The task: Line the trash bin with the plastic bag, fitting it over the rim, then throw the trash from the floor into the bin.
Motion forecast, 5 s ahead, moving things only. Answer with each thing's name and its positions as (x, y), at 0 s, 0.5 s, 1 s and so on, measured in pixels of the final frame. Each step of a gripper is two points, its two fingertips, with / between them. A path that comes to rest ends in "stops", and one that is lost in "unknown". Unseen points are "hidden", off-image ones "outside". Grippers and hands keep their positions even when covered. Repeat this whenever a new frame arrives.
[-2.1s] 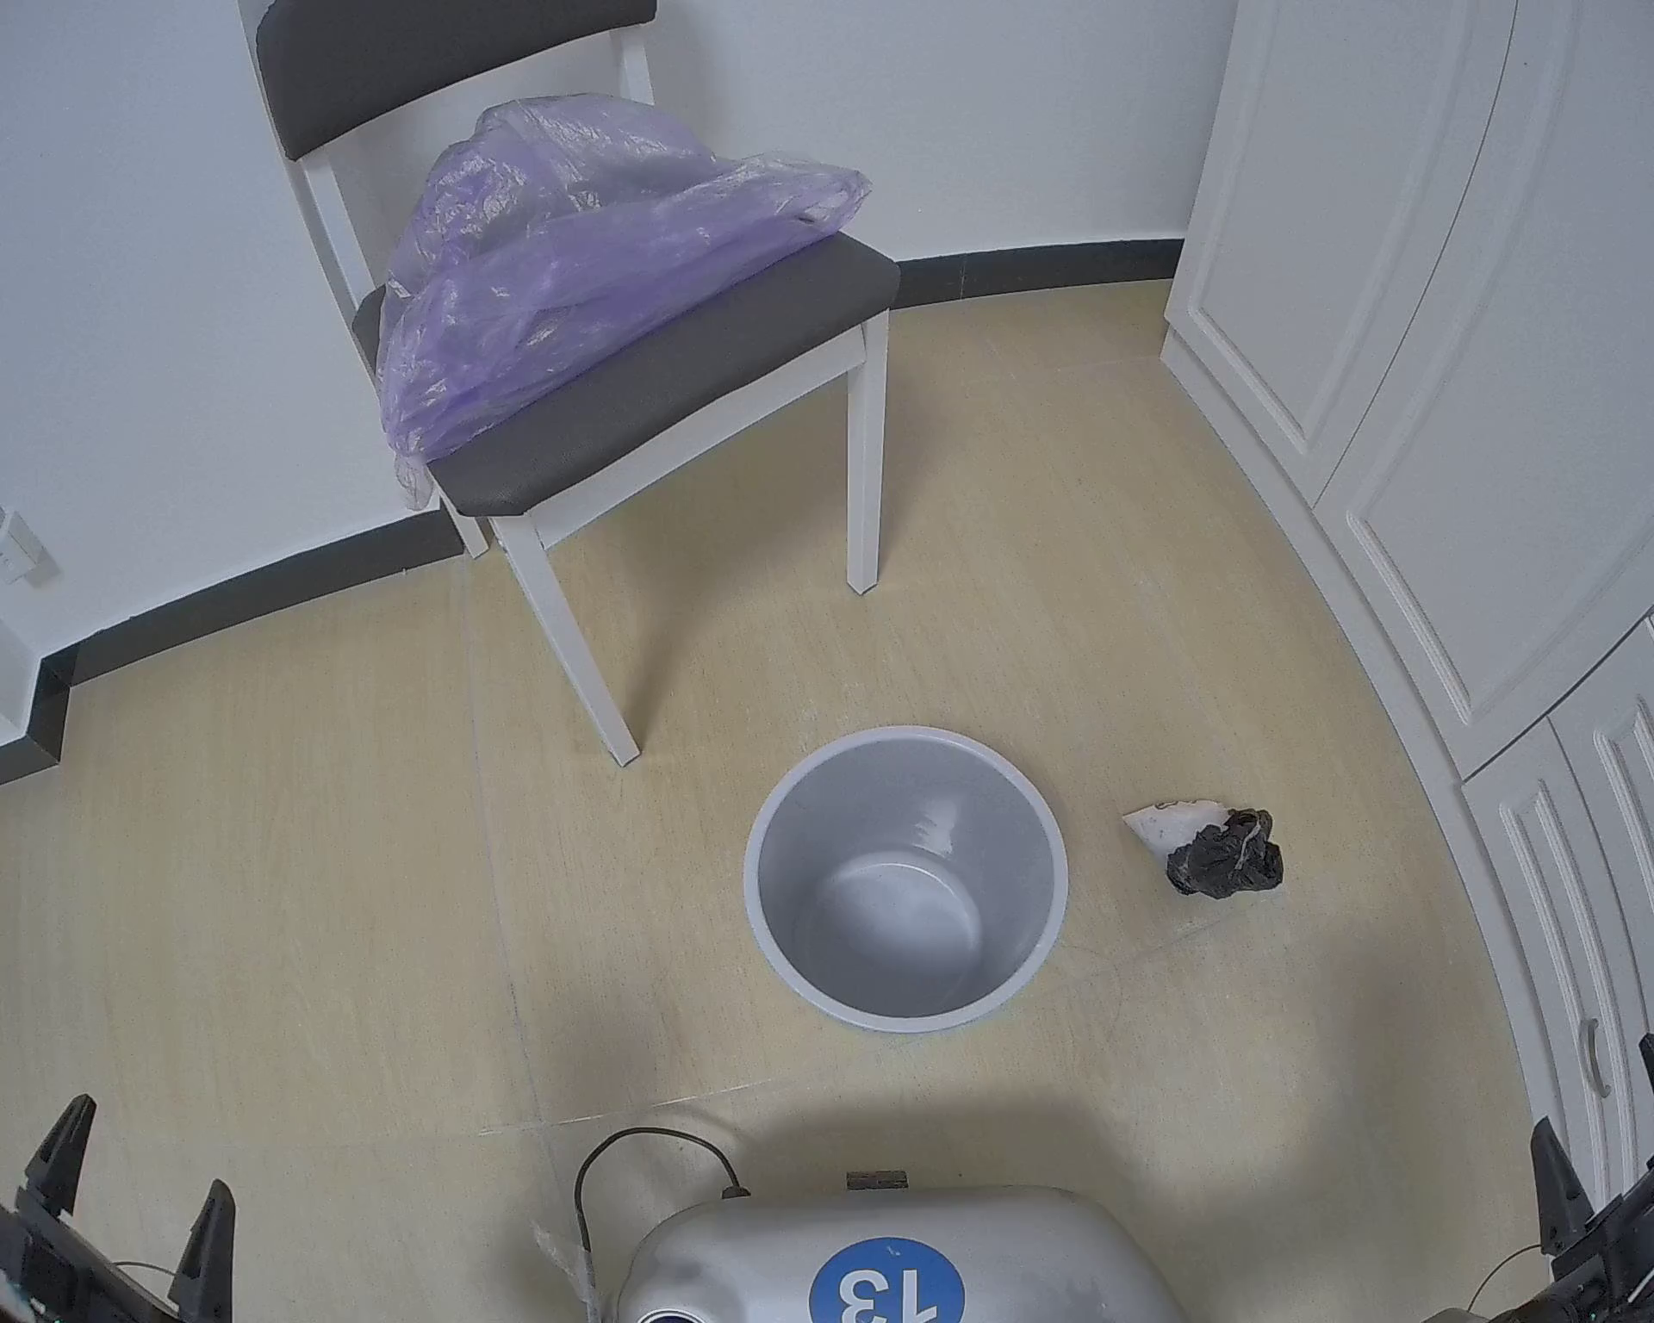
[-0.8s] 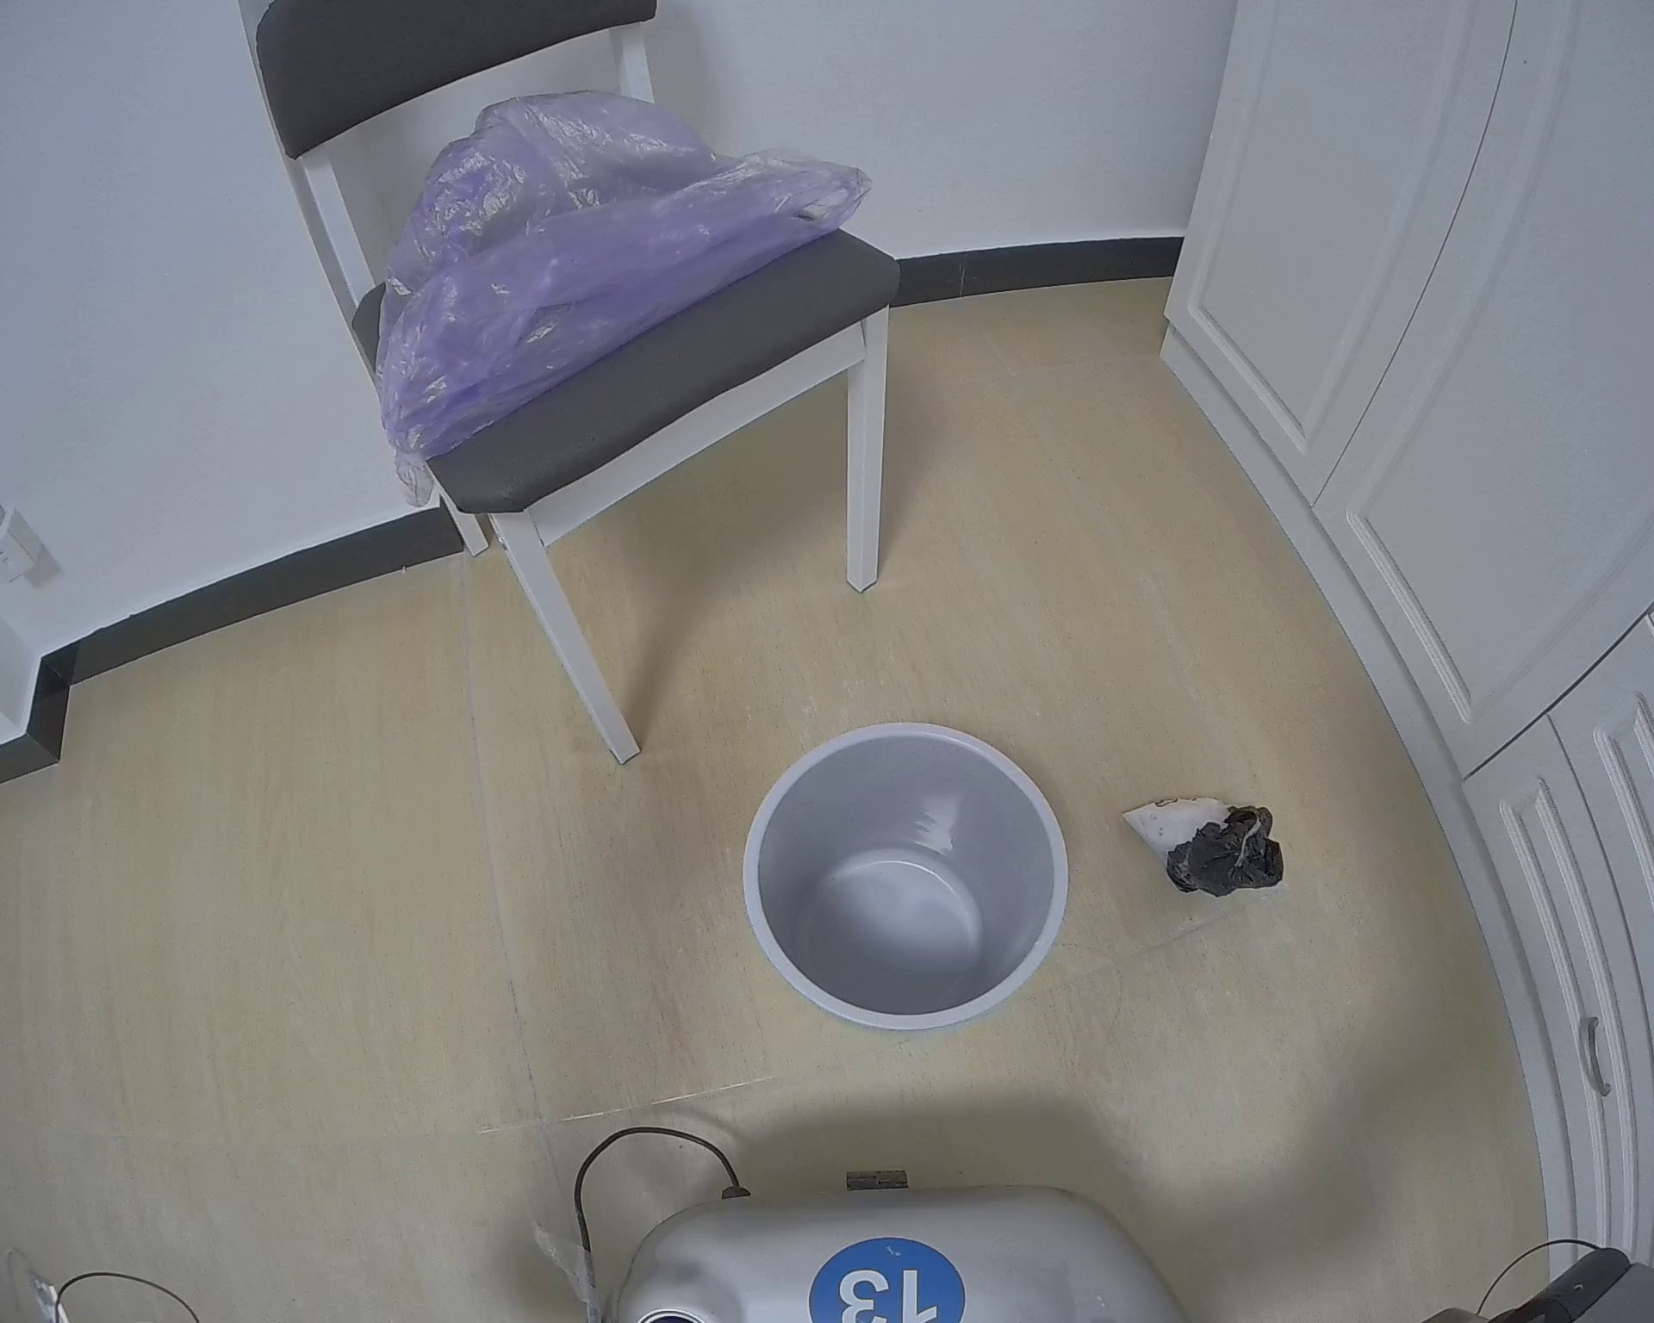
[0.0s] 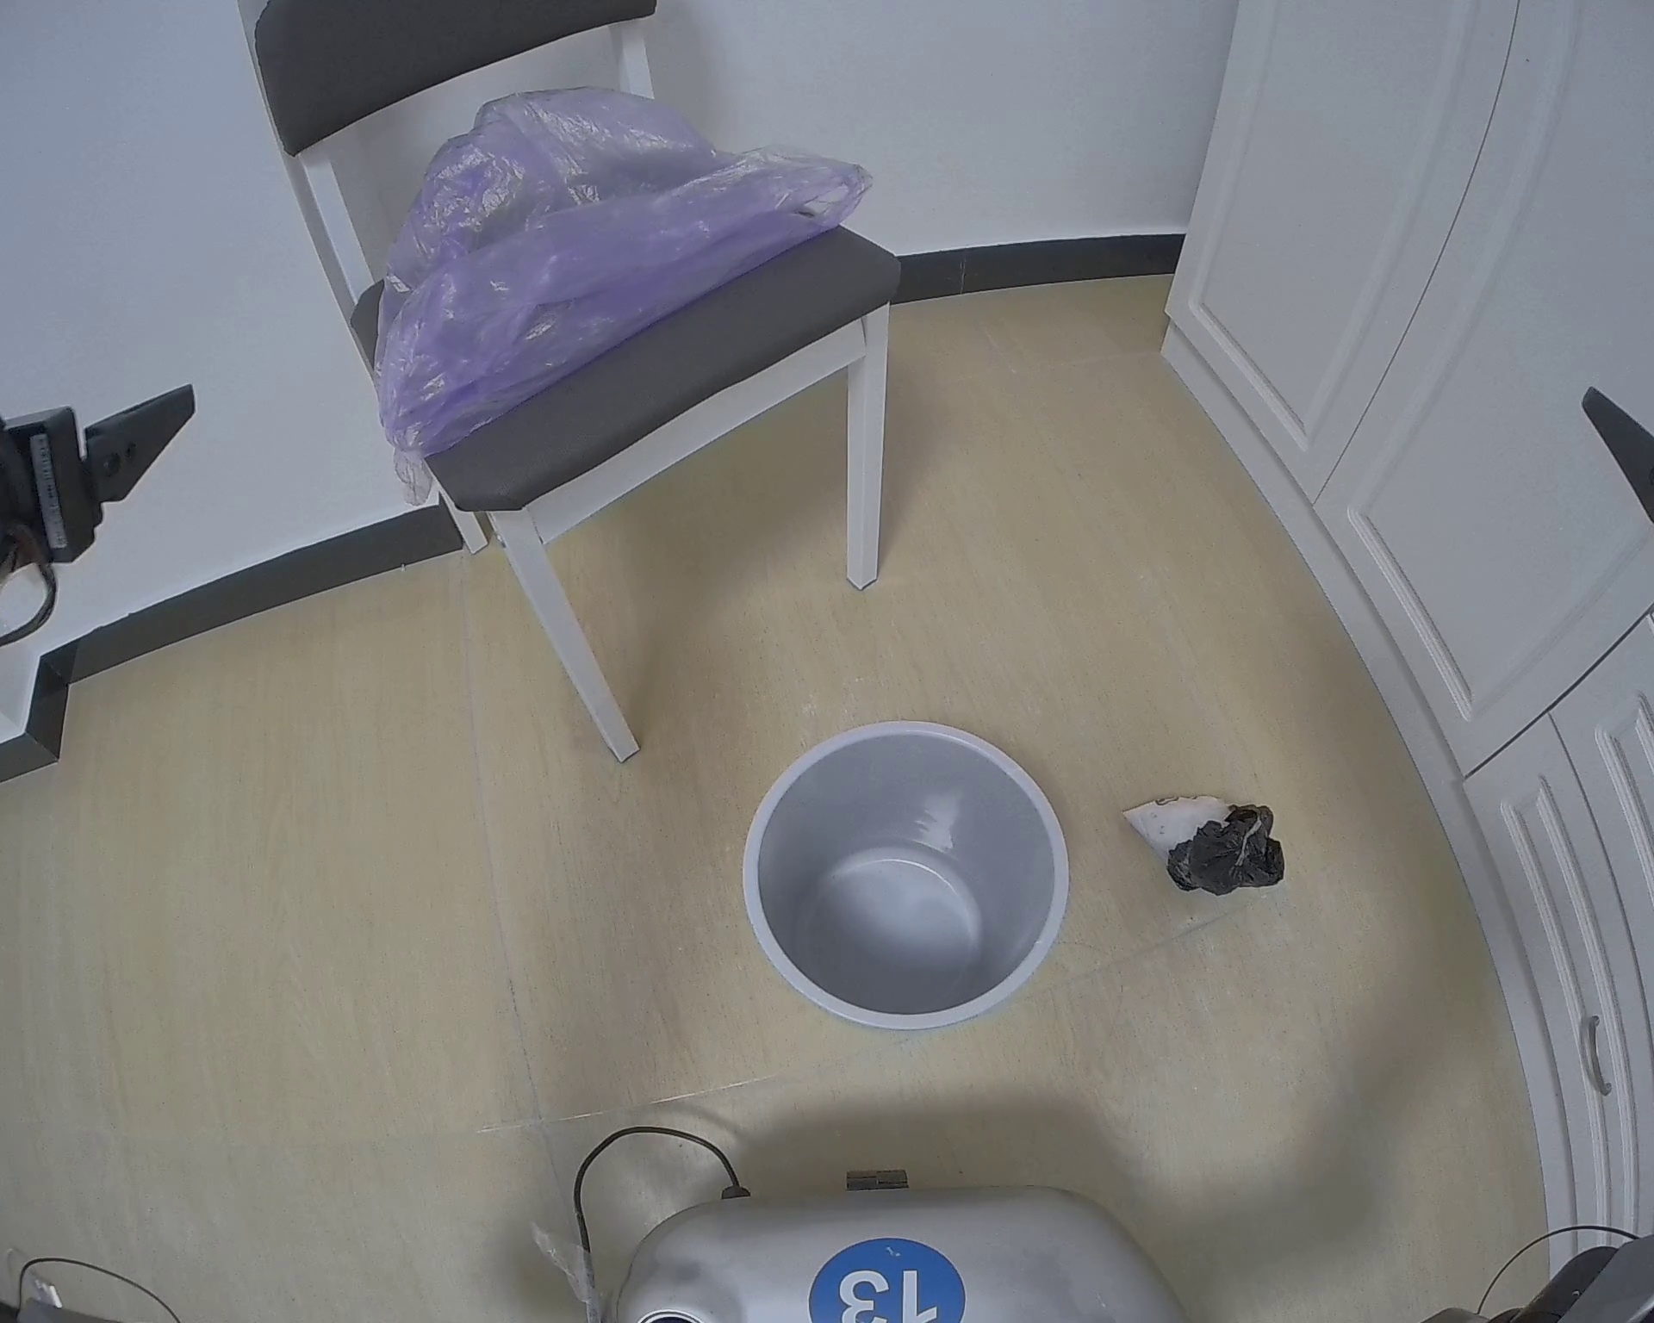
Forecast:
purple plastic bag: (584, 266) (584, 266) (584, 266) (584, 260) (584, 256) (576, 251) (610, 217) (637, 310) (664, 402) (687, 504) (687, 547)
robot's left gripper: (65, 439)/(190, 426) (165, 442)/(295, 438) (239, 415)/(371, 418) (298, 419)/(423, 423) (306, 415)/(425, 414) (370, 405)/(376, 405) (436, 269)/(443, 269) (466, 140)/(474, 142) (421, 18)/(428, 18) outside outside
robot's right gripper: (1582, 390)/outside (1557, 405)/(1633, 479) (1547, 412)/(1624, 483) (1547, 413)/(1624, 484) (1546, 407)/(1622, 480) (1535, 414)/(1613, 486) (1459, 465)/(1550, 523) (1355, 502)/(1469, 532) (1278, 491)/(1402, 514) (1205, 574)/(1337, 577) (1212, 753)/(1337, 706)

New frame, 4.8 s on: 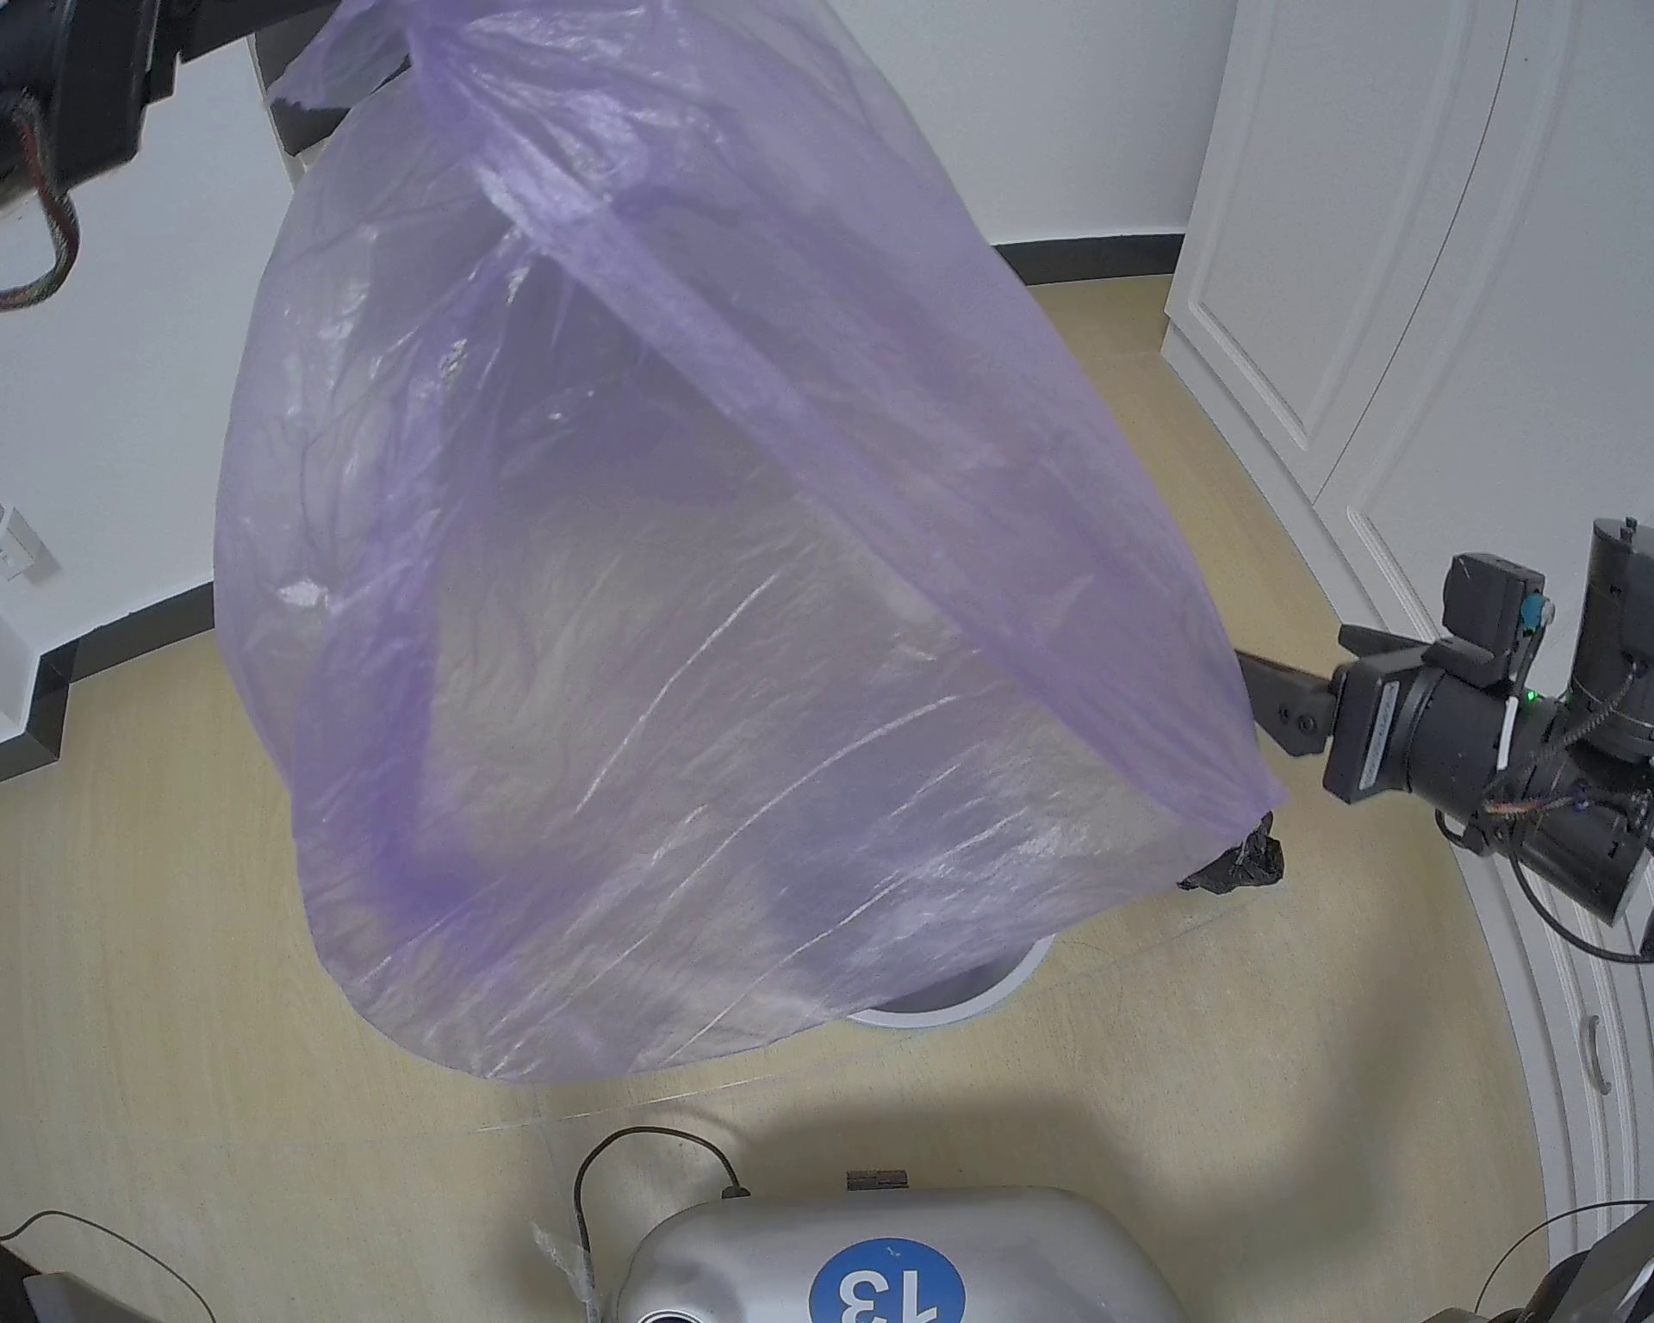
purple plastic bag: (698, 574) (672, 507) (652, 440) (610, 417) (560, 449) (543, 487) (548, 477) (554, 467) (618, 492) (759, 643) (837, 688)
robot's left gripper: outside outside outside outside outside outside outside outside outside (474, 466)/(483, 469) (816, 535)/(829, 539)
robot's right gripper: (1213, 668)/(1340, 649) (1159, 870)/(1289, 780) (1196, 739)/(1320, 692) (1097, 652)/(1226, 655) (1004, 702)/(1108, 727) (948, 884)/(1056, 850) (925, 888)/(1038, 853) (931, 874)/(983, 859) (991, 864)/(997, 862) (1164, 838)/(1171, 834) (1121, 641)/(1128, 635)

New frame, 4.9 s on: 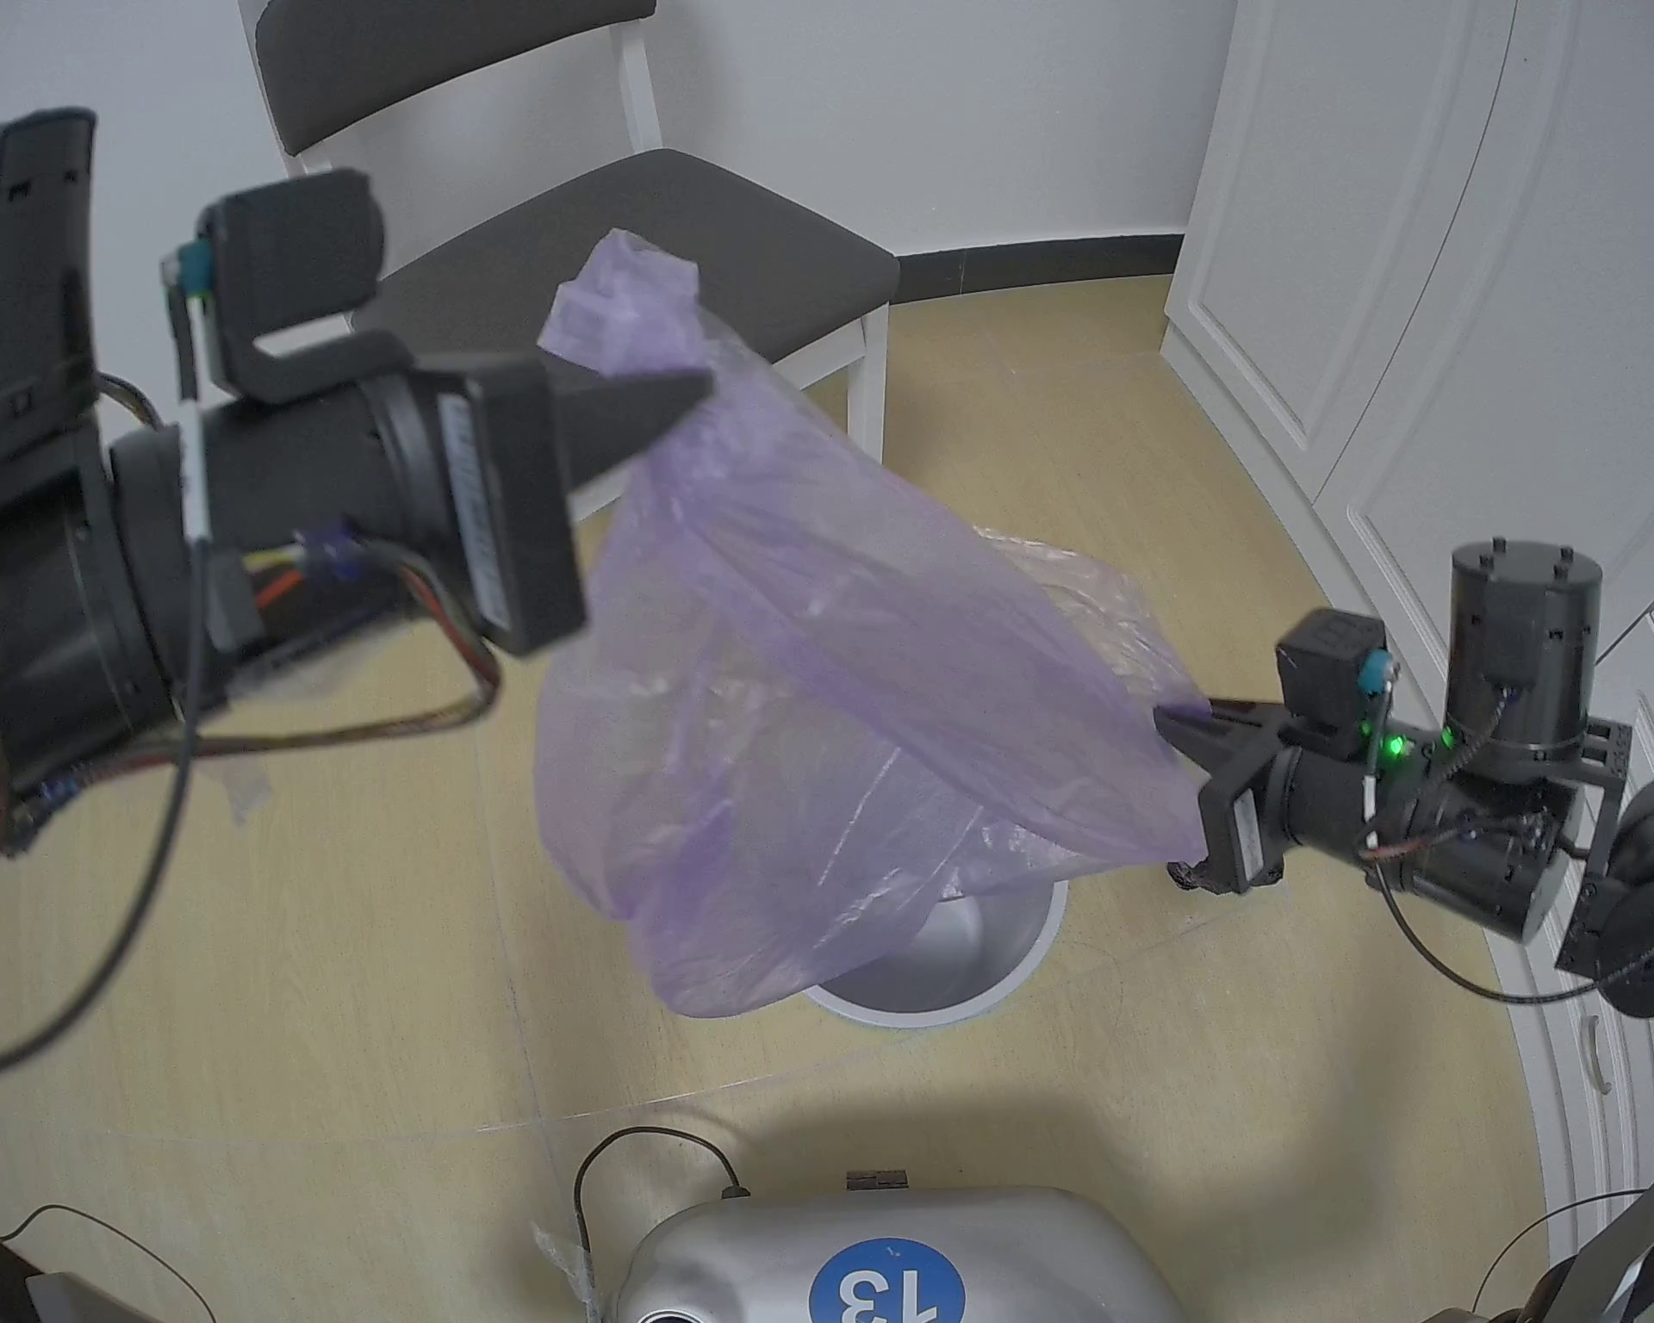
purple plastic bag: (822, 677) (899, 732) (974, 720) (978, 718) (960, 786) (959, 824) (960, 784) (961, 744) (912, 780) (880, 817) (895, 831)
robot's left gripper: (731, 455)/(743, 458) (980, 611)/(993, 615) (881, 675)/(892, 678) (573, 815)/(581, 819) (481, 854)/(488, 859) (473, 782)/(479, 789) (781, 634)/(788, 641) (880, 668)/(888, 674) (826, 733)/(834, 738) (753, 800)/(761, 805) (835, 721)/(842, 726)
robot's right gripper: (1143, 690)/(1150, 685) (1050, 581)/(1057, 575) (1175, 540)/(1182, 536) (1339, 510)/(1346, 507) (1413, 694)/(1419, 689) (1427, 671)/(1431, 663) (1140, 554)/(1145, 545) (1008, 641)/(1013, 633) (926, 695)/(931, 686) (870, 776)/(874, 767) (1053, 748)/(1057, 741)

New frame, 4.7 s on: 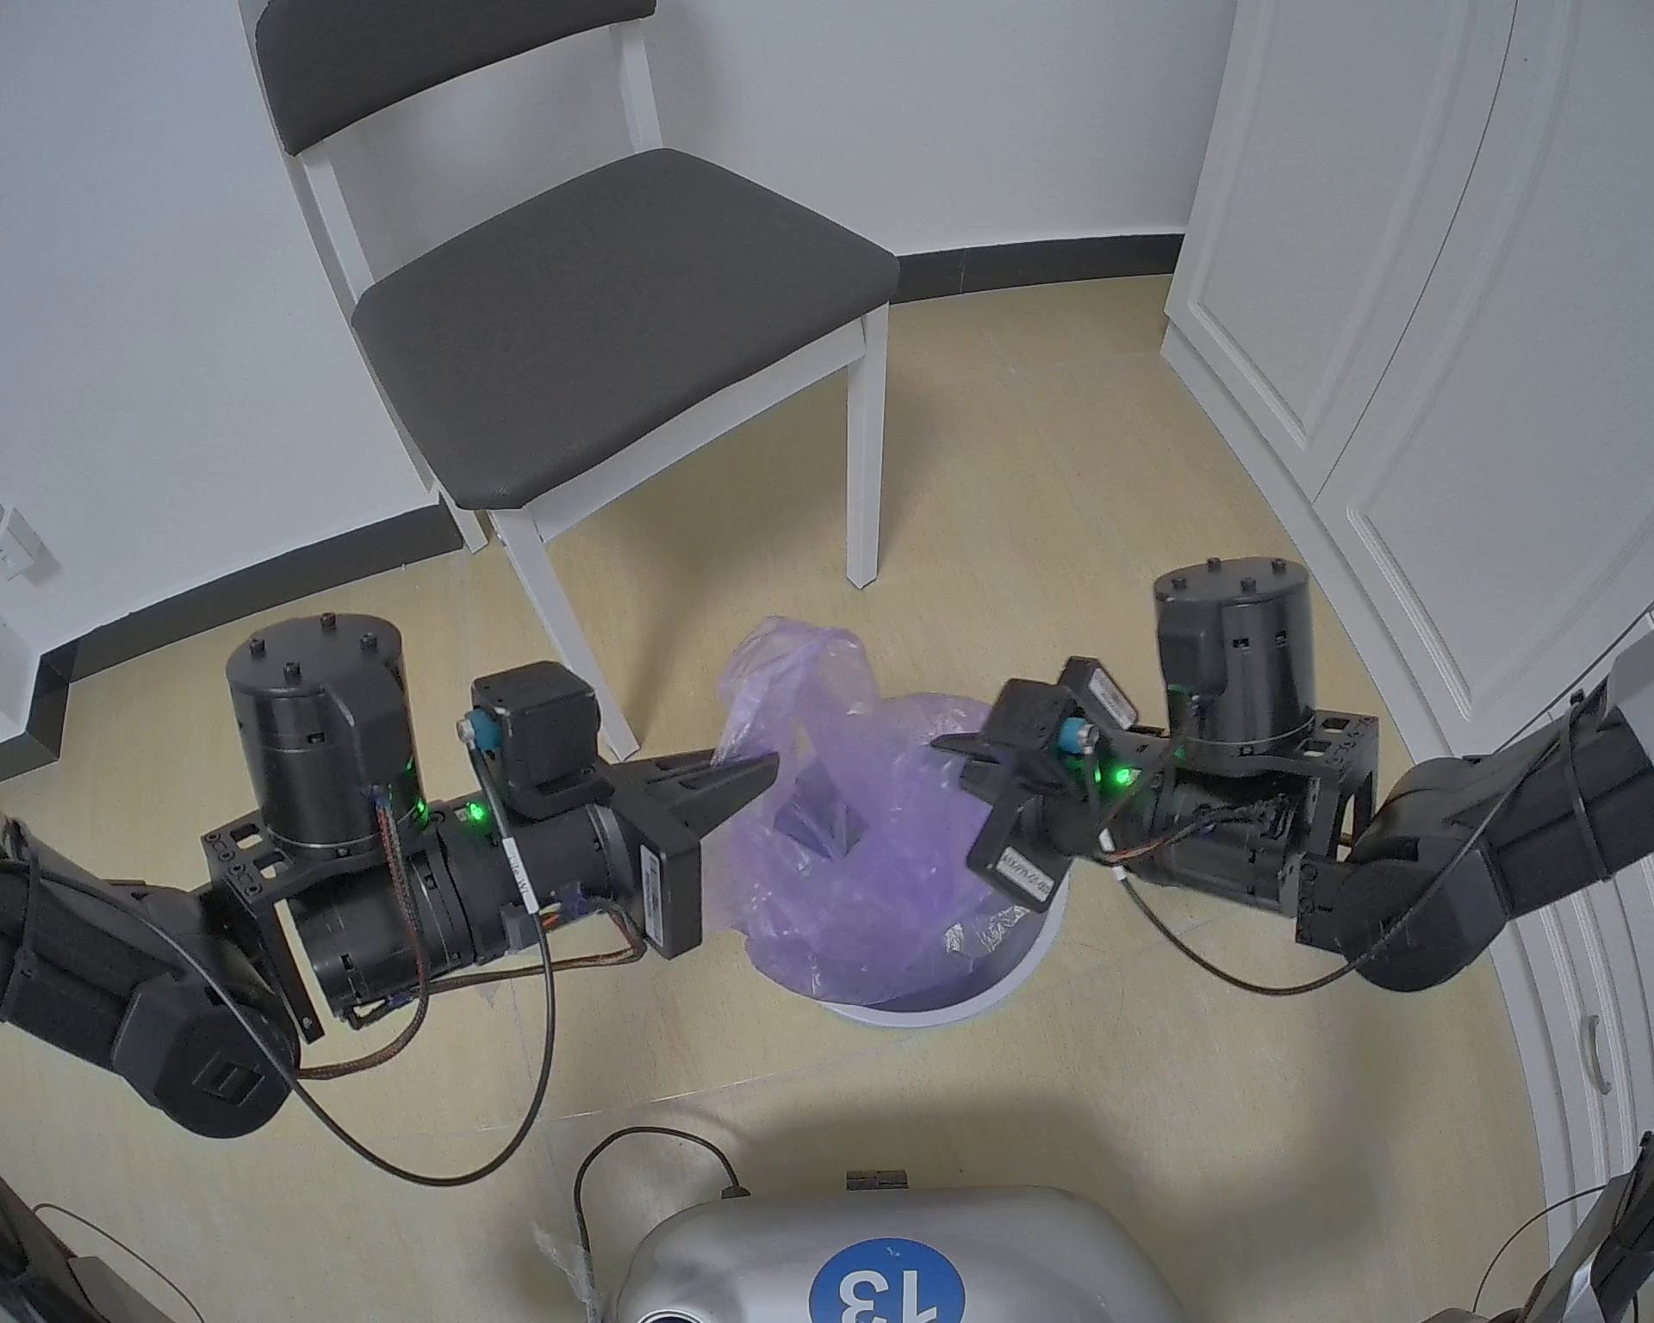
purple plastic bag: (873, 830) (909, 832) (944, 834) (916, 860) (893, 869) (914, 878) (927, 883) (920, 888) (925, 907) (917, 860) (920, 868)
robot's left gripper: (766, 769)/(773, 774) (873, 720)/(880, 724) (870, 718)/(876, 720) (718, 814)/(724, 816) (602, 854)/(607, 856) (560, 906)/(565, 908) (621, 892)/(626, 895) (666, 880)/(671, 882) (649, 922)/(654, 924) (717, 808)/(722, 810) (708, 844)/(713, 846)
robot's right gripper: (951, 757)/(955, 750) (1095, 757)/(1099, 751) (1118, 826)/(1122, 820) (1083, 798)/(1088, 792) (1167, 823)/(1172, 818) (1275, 836)/(1279, 831) (1251, 849)/(1255, 844) (1218, 846)/(1222, 841) (1244, 914)/(1247, 909) (1201, 775)/(1205, 771) (1190, 819)/(1195, 815)

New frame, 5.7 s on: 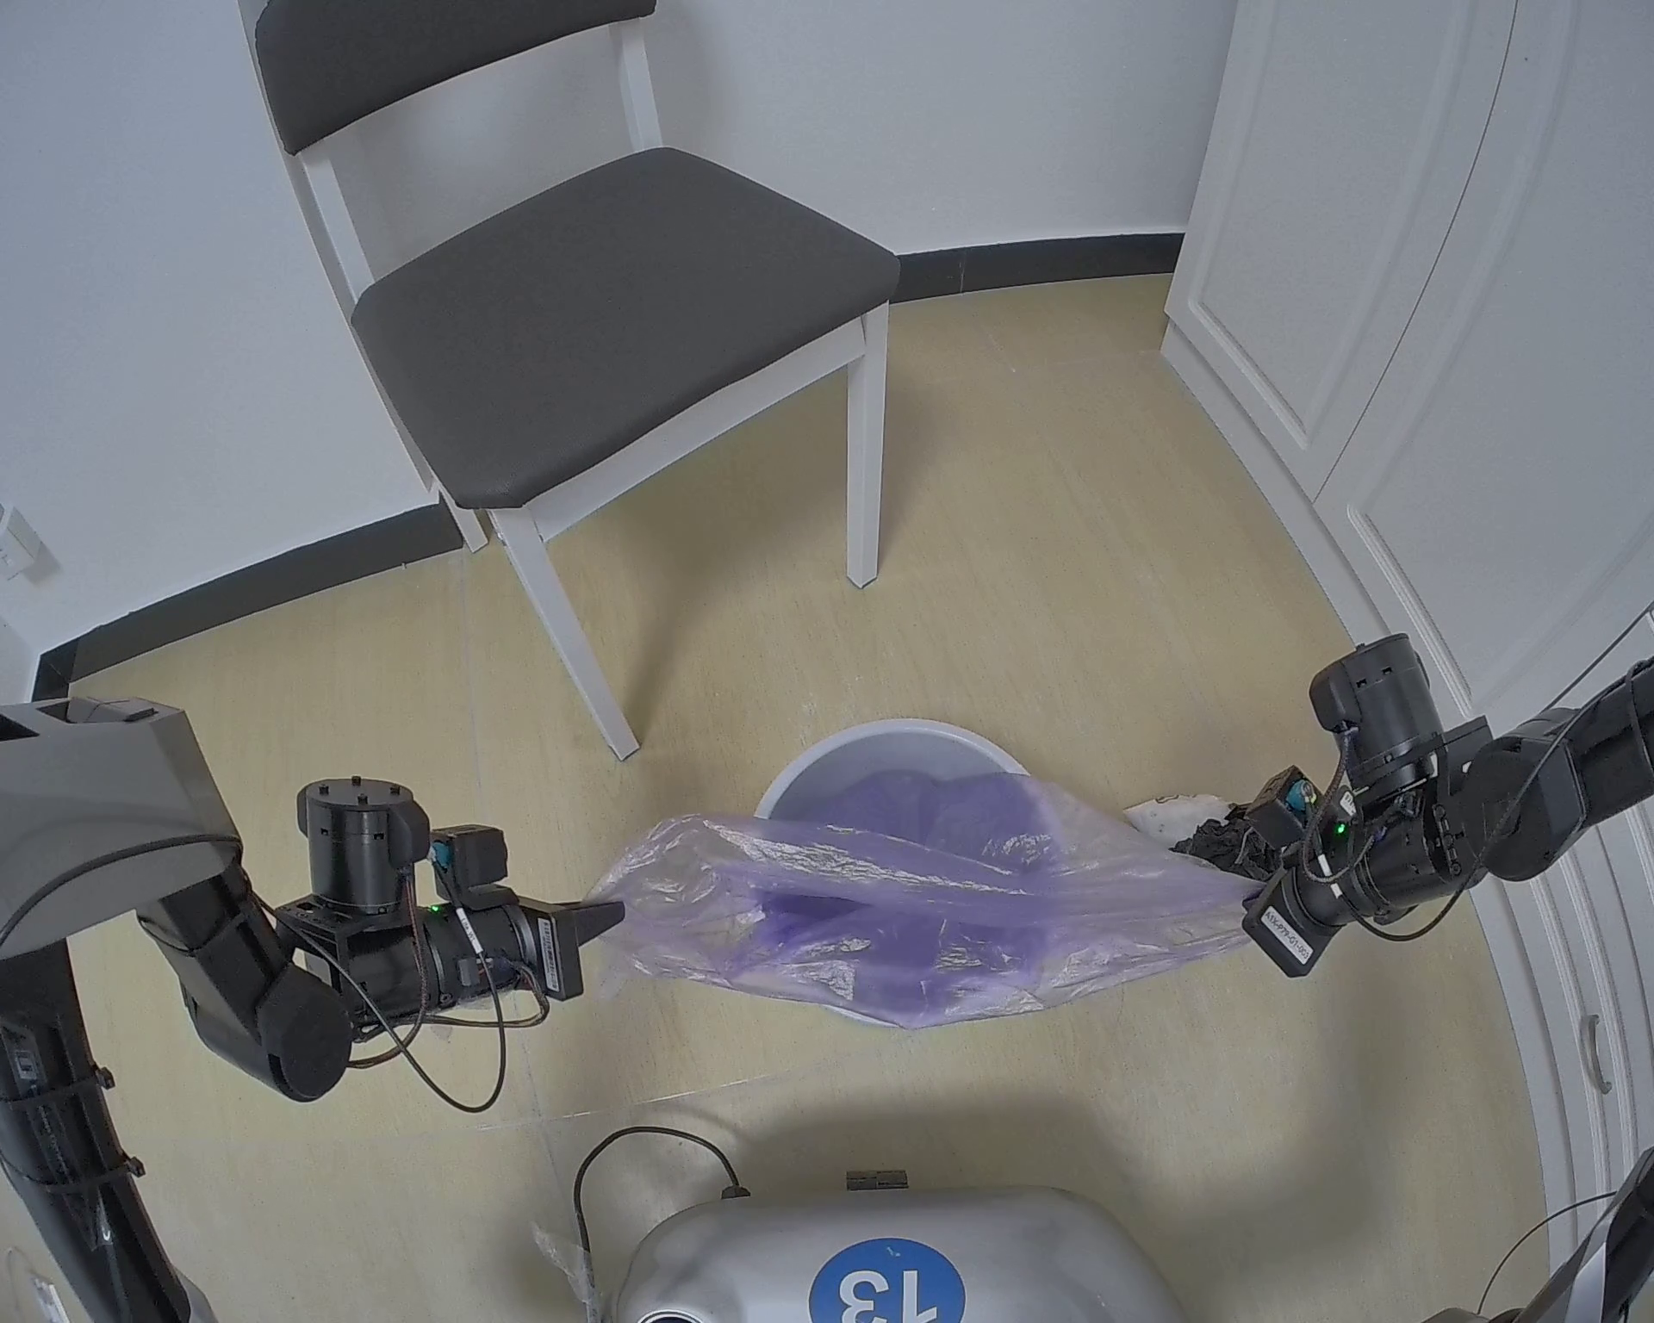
purple plastic bag: (923, 904) (936, 913) (926, 922) (909, 912) (902, 899) (894, 886) (894, 891) (890, 891) (889, 895) (889, 899) (890, 869)
robot's left gripper: (611, 925)/(616, 926) (597, 952)/(602, 954) (617, 954)/(622, 956) (643, 931)/(648, 933) (656, 888)/(660, 890) (652, 840)/(657, 841) (648, 847)/(653, 848) (594, 854)/(690, 872) (553, 854)/(653, 872) (537, 820)/(638, 837) (539, 820)/(640, 837)
robot's right gripper: (1252, 904)/(1255, 898) (1279, 919)/(1282, 913) (1230, 918)/(1234, 913) (1200, 928)/(1204, 924) (1179, 900)/(1184, 896) (1130, 898)/(1194, 846) (1060, 870)/(1156, 778) (900, 903)/(995, 778) (859, 912)/(946, 799) (920, 842)/(925, 837) (937, 715)/(942, 711)

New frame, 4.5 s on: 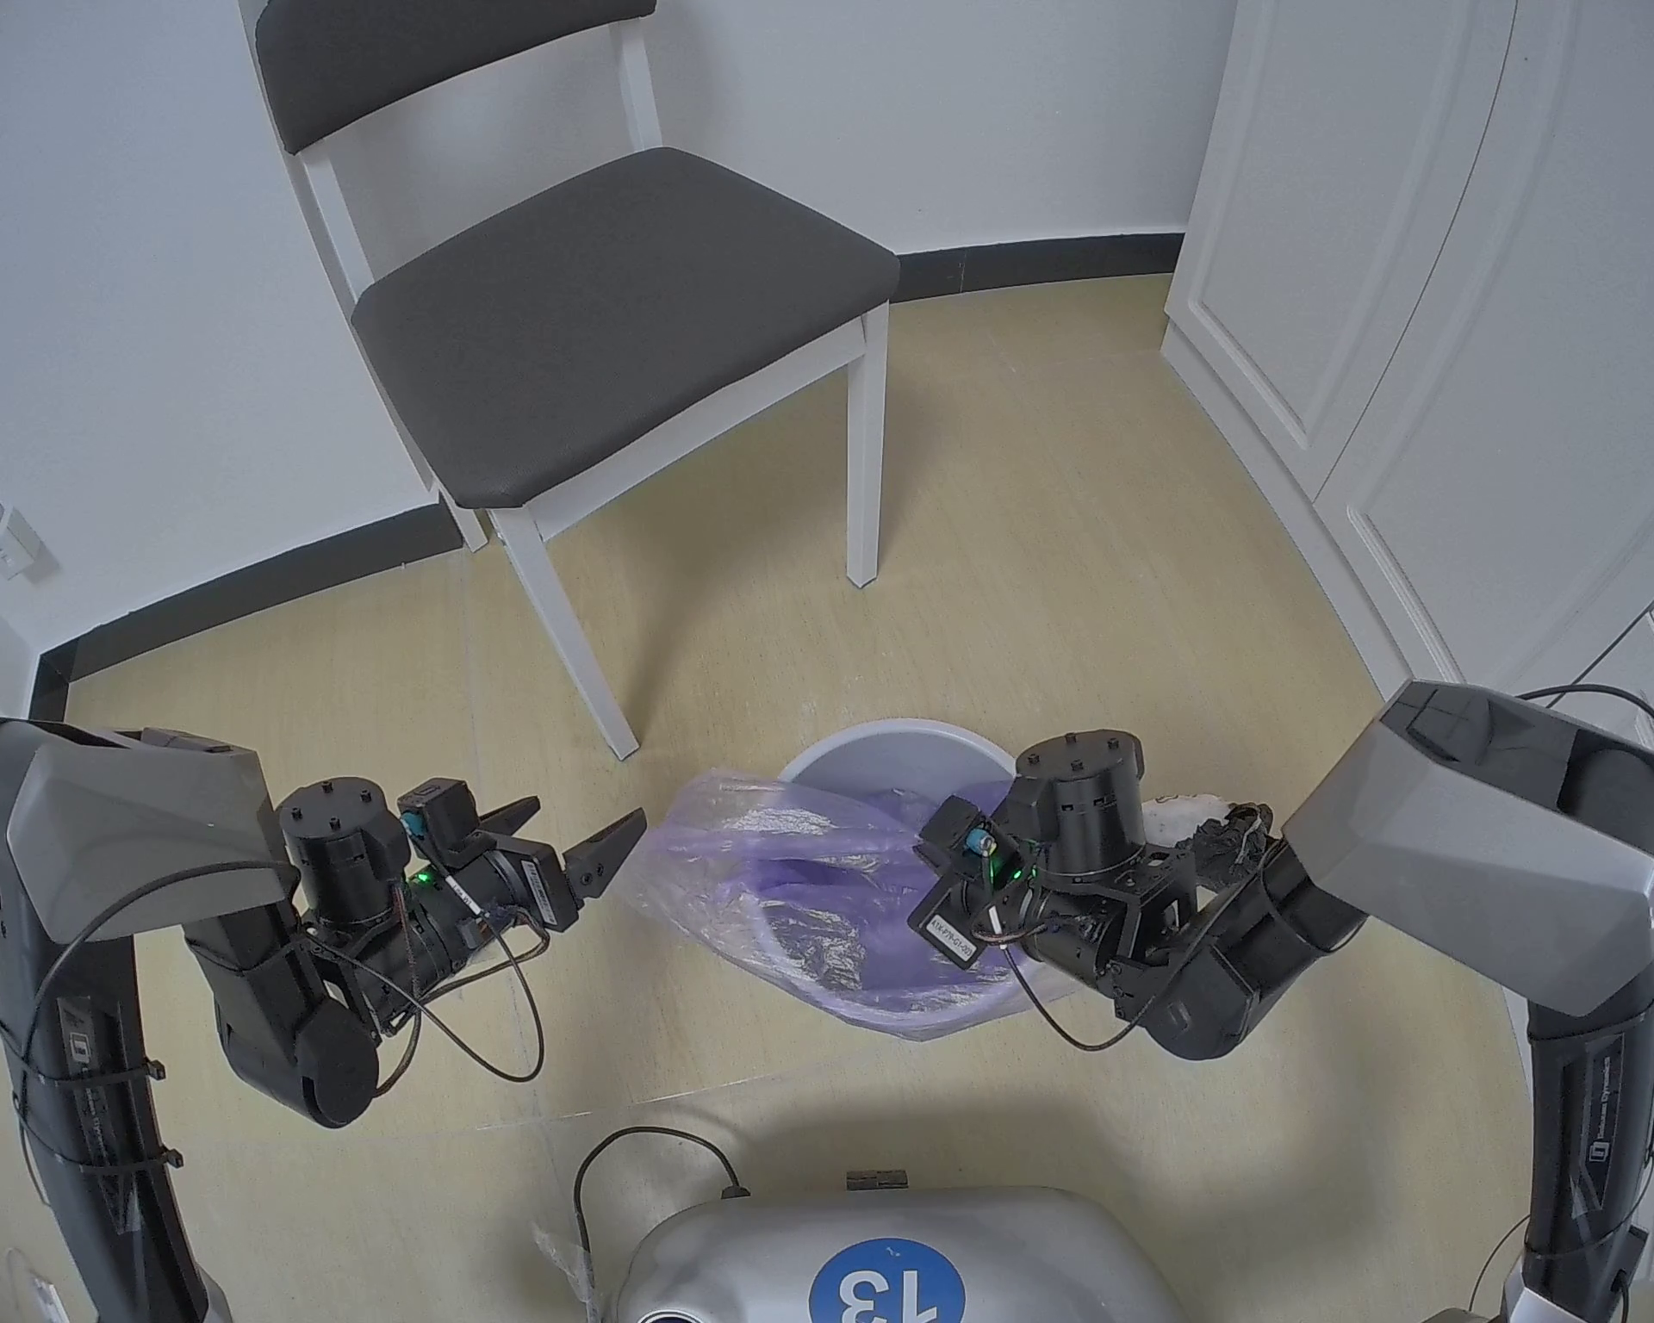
purple plastic bag: (889, 899) (890, 869) (891, 845) (891, 848) (897, 853) (903, 853) stops
robot's left gripper: (537, 820)/(638, 837) (539, 820)/(640, 837) (541, 821)/(642, 838) (569, 813)/(675, 833) (637, 791)/(746, 817) (653, 755)/(758, 775) (655, 743)/(757, 757) (657, 789)/(754, 802) (638, 815)/(735, 825) (585, 832)/(685, 841) (643, 891)/(741, 908)
robot's right gripper: (920, 842)/(925, 837) (937, 715)/(942, 711) (926, 665)/(931, 662) (880, 702)/(990, 641) (962, 768)/(1070, 698) (1029, 731)/(1137, 672) (1031, 708)/(1136, 662) (1043, 748)/(1143, 711) (1050, 737)/(1150, 702) (1095, 810)/(1197, 764) (1066, 872)/(1166, 821)

